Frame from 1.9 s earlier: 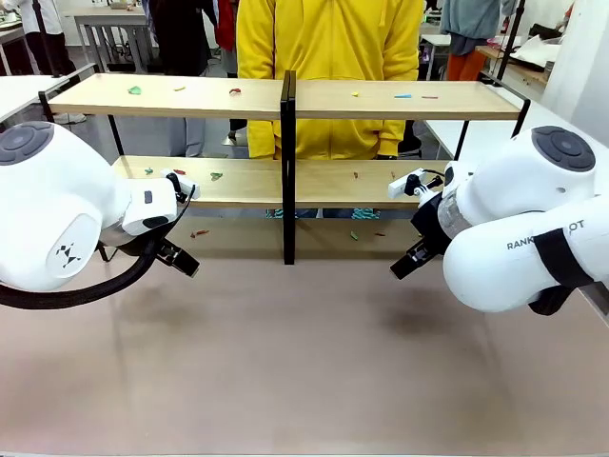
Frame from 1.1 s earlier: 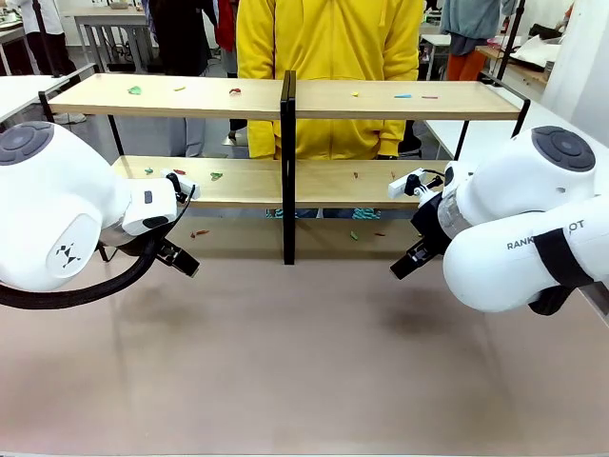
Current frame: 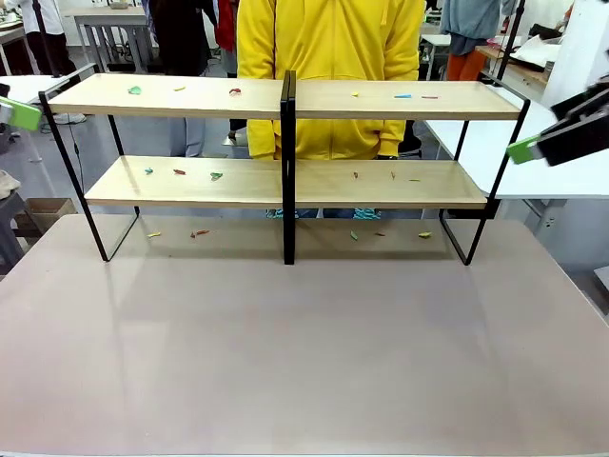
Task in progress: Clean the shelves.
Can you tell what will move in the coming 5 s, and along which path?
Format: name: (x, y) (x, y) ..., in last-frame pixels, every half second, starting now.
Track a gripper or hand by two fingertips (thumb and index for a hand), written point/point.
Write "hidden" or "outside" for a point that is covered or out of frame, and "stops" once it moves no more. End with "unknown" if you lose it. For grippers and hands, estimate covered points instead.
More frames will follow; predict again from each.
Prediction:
turquoise microfiber duster: (284, 211) (293, 208) (302, 182) (311, 61) hidden hidden hidden hidden hidden (236, 5) (232, 9)
hand on the left: outside outside (293, 149)/(289, 160) (312, 47)/(320, 58) (307, 4)/(314, 13) (287, 2)/(285, 7) (266, 0)/(255, 1) (267, 3)/(247, 6) (273, 6)/(245, 13) (276, 8)/(244, 18) (275, 9)/(244, 19)
robot's left gripper: (35, 122)/(6, 94) (49, 105)/(10, 88) (59, 89)/(15, 71) (61, 94)/(17, 75) (60, 93)/(16, 74) (60, 93)/(16, 74) (60, 93)/(16, 74) (60, 93)/(16, 74) (60, 93)/(16, 74) (88, 91)/(63, 90) (97, 19)/(98, 63)
robot's right gripper: (557, 117)/(515, 152) (568, 115)/(526, 149) (564, 120)/(523, 152) (559, 124)/(519, 154) (565, 113)/(523, 141) (576, 88)/(525, 110) (576, 81)/(522, 99) stops

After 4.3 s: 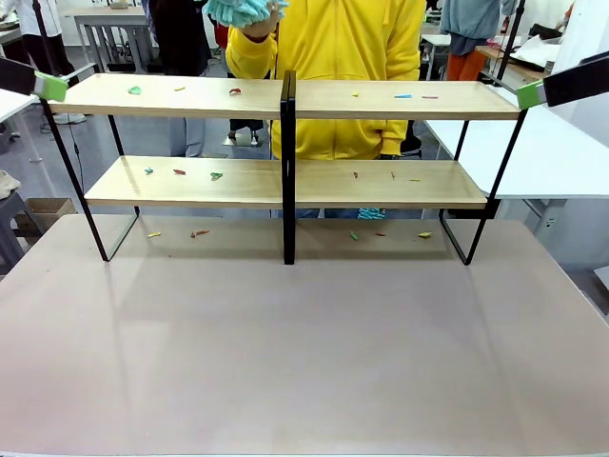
turquoise microfiber duster: (238, 4) (233, 7) (229, 11) (225, 14) (225, 17) (226, 19) (227, 20) hidden hidden hidden hidden
turquoise microfiber duster: (371, 209) (371, 209) (371, 209) (371, 209) (372, 209) (374, 209) (377, 209) (366, 209) (351, 209) (331, 207) (310, 202)
hand on the left: (277, 8)/(244, 17) (276, 8)/(244, 19) (274, 9)/(245, 20) (273, 10)/(245, 22) (274, 12)/(246, 24) (275, 14)/(248, 25) (278, 14)/(251, 26) (287, 75)/(268, 87) (298, 151)/(290, 163) (292, 200)/(288, 211) (265, 206)/(258, 215)
hand on the right: (380, 192)/(383, 206) (380, 192)/(383, 206) (380, 192)/(383, 206) (380, 192)/(383, 206) (381, 192)/(384, 206) (382, 192)/(385, 206) (386, 192)/(388, 206) (377, 195)/(378, 208) (366, 198)/(365, 211) (364, 201)/(363, 214) (374, 203)/(376, 215)
robot's left gripper: (63, 96)/(21, 78) (96, 27)/(92, 64) (100, 18)/(99, 65) outside/(156, 54) outside/(199, 46) outside/(207, 40) (217, 10)/(213, 36) (218, 21)/(216, 28) outside/(125, 2) outside outside

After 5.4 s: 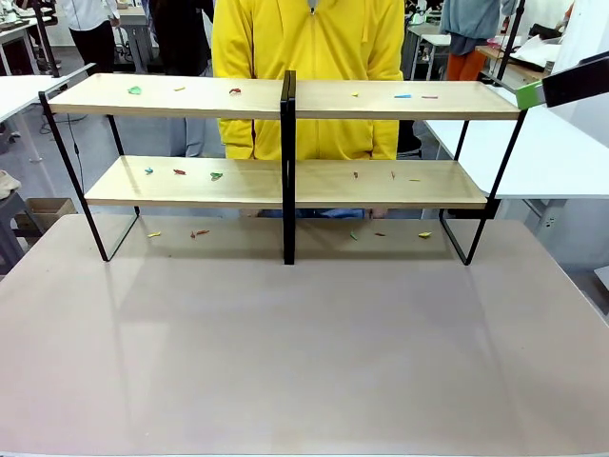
turquoise microfiber duster: hidden hidden (62, 230) (88, 289) (121, 291) (103, 305) (29, 304) (16, 290) (44, 289) (89, 282) (133, 275)
turquoise microfiber duster: (314, 205) (309, 202) (312, 182) (325, 137) (311, 173) (317, 204) (347, 205) (385, 204) (408, 201) (418, 193) (429, 184)
wide yellow scrap: (425, 234) (425, 234) (425, 234) (425, 234) (425, 234) (425, 234) (425, 234) (426, 234) (436, 234) (456, 234) (477, 234)
hand on the left: (261, 206)/(254, 215) (271, 196)/(265, 207) (283, 164)/(276, 176) (295, 97)/(289, 109) (311, 133)/(306, 143) (328, 155)/(318, 164) (353, 154)/(343, 165) (382, 154)/(373, 164) (399, 151)/(391, 162) (403, 144)/(397, 154) (408, 136)/(403, 146)
hand on the right: (372, 205)/(375, 216) (373, 198)/(376, 210) (377, 193)/(380, 206) (385, 190)/(388, 203) (389, 190)/(392, 203) (392, 190)/(395, 203) stops
robot's left gripper: outside outside outside (32, 322)/(28, 325) (84, 311)/(79, 313) (103, 329)/(98, 332) outside outside (21, 332)/(16, 335) (109, 332)/(103, 335) (123, 316)/(119, 318)

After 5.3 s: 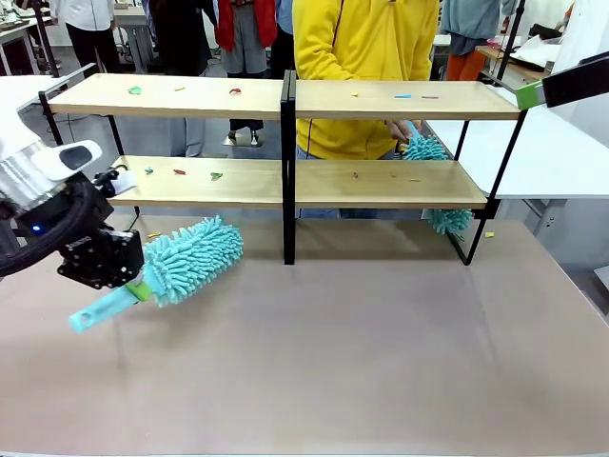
turquoise microfiber duster: (160, 271) (173, 266) (185, 261) (198, 255) (161, 252) (140, 245) (130, 249) (102, 278) (74, 307) hidden hidden
turquoise microfiber duster: (435, 179) (419, 182) (403, 184) (386, 187) (332, 193) (304, 197) (312, 190) (320, 169) (327, 149) (332, 122) (336, 93)
yellow scrap: (154, 234) hidden hidden hidden hidden hidden (91, 255) stops
hand on the left: (411, 131)/(407, 142) (391, 138)/(387, 149) (372, 145)/(367, 156) (352, 152)/(346, 163) (307, 176)/(300, 188) (277, 196)/(270, 208) (277, 192)/(272, 203) (289, 162)/(284, 173) (301, 132)/(297, 142) (317, 97)/(311, 108) (335, 61)/(325, 72)
hand on the right: (397, 190)/(399, 204) (398, 190)/(400, 204) (399, 190)/(401, 204) (401, 190)/(402, 204) (390, 195)/(390, 208) (384, 201)/(384, 213) (387, 203)/(388, 216) (392, 200)/(392, 212) (396, 197)/(397, 208) (399, 196)/(399, 208) (401, 196)/(401, 208)
robot's left gripper: (142, 298)/(136, 300) (180, 293)/(174, 295) (200, 281)/(195, 282) (198, 282)/(193, 284) (176, 284)/(170, 287) (149, 262)/(144, 266) (163, 257)/(157, 260) (193, 285)/(187, 288) (53, 331)/(50, 331) outside outside

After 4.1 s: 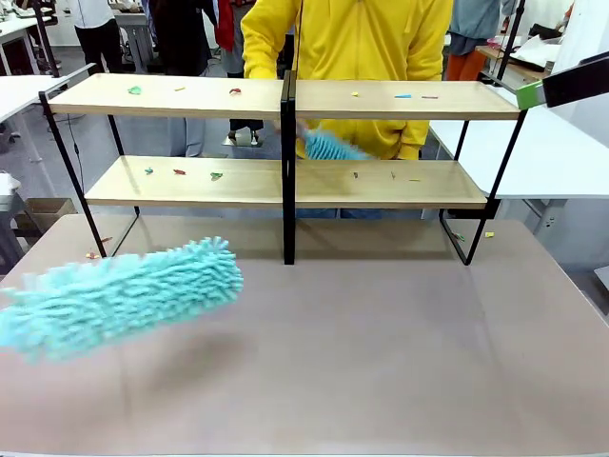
turquoise microfiber duster: (69, 312) hidden hidden hidden hidden (2, 10) (42, 138) (70, 212) (74, 219) (81, 226) (137, 228)
turquoise microfiber duster: (328, 145) (332, 116) (336, 87) (350, 65) (402, 70) (446, 73) (476, 73) (483, 71) (473, 52) (430, 80) hidden
small yellow scrap: (355, 94) (355, 94) (355, 94) (355, 94) hidden hidden hidden (454, 187) stops
blue scrap: (403, 96) (403, 96) (403, 96) (403, 96) hidden hidden hidden (500, 237) stops
hand on the left: (304, 126)/(300, 136) (321, 90)/(314, 100) (338, 54)/(328, 65) (359, 28)/(347, 39) (396, 36)/(385, 53) (427, 41)/(416, 61) (446, 41)/(437, 57) (446, 40)/(440, 53) (431, 34)/(427, 46) (383, 69)/(380, 81) (331, 124)/(326, 136)
hand on the right: (397, 196)/(398, 208) (399, 196)/(400, 208) (402, 196)/(402, 208) (404, 196)/(403, 208) (404, 198)/(403, 210) (407, 198)/(405, 210) (409, 198)/(407, 210) (410, 198)/(408, 210) (408, 198)/(406, 210) (404, 197)/(403, 209) (396, 199)/(395, 211)
robot's left gripper: outside outside outside outside outside outside outside outside outside outside (134, 302)/(131, 303)

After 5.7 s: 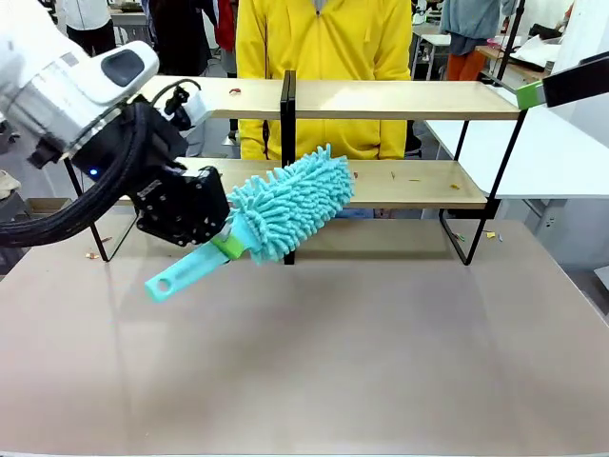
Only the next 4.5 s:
turquoise microfiber duster: (257, 221) (288, 208) (319, 196) (346, 190) (382, 187) (420, 188) (474, 194) (482, 184) (467, 179) (427, 190)
turquoise microfiber duster: hidden hidden (278, 171) hidden (255, 74) (255, 69) hidden hidden (82, 90) hidden
light green scrap: hidden hidden hidden (135, 90) hidden hidden hidden hidden (69, 169) (86, 234)
thin yellow scrap: hidden hidden hidden (180, 89) hidden hidden hidden hidden (57, 148) (73, 219)
curled red scrap: (235, 91) hidden hidden hidden (235, 91) hidden hidden hidden hidden (89, 317)
small yellow scrap: (454, 187) (454, 187) (454, 187) (454, 187) (454, 187) hidden hidden (472, 266) stops
small red scrap: (356, 175) hidden hidden hidden hidden hidden (480, 259) stops
hand on the left: (269, 192)/(264, 205) outside outside outside outside (245, 11)/(235, 21) outside outside outside outside
hand on the right: (380, 204)/(381, 216) (379, 201)/(380, 213) (379, 198)/(379, 209) (378, 199)/(377, 210) (376, 201)/(374, 212) (374, 202)/(371, 213) (373, 203)/(369, 214) (372, 203)/(368, 215) (371, 204)/(367, 216) outside
robot's left gripper: (233, 257)/(227, 259) (317, 217)/(310, 219) (329, 213)/(322, 215) (352, 213)/(345, 213) (395, 205)/(388, 205) (425, 214)/(418, 215) (486, 220)/(477, 221) (491, 199)/(483, 202) (480, 191)/(472, 194) (413, 202)/(405, 205)

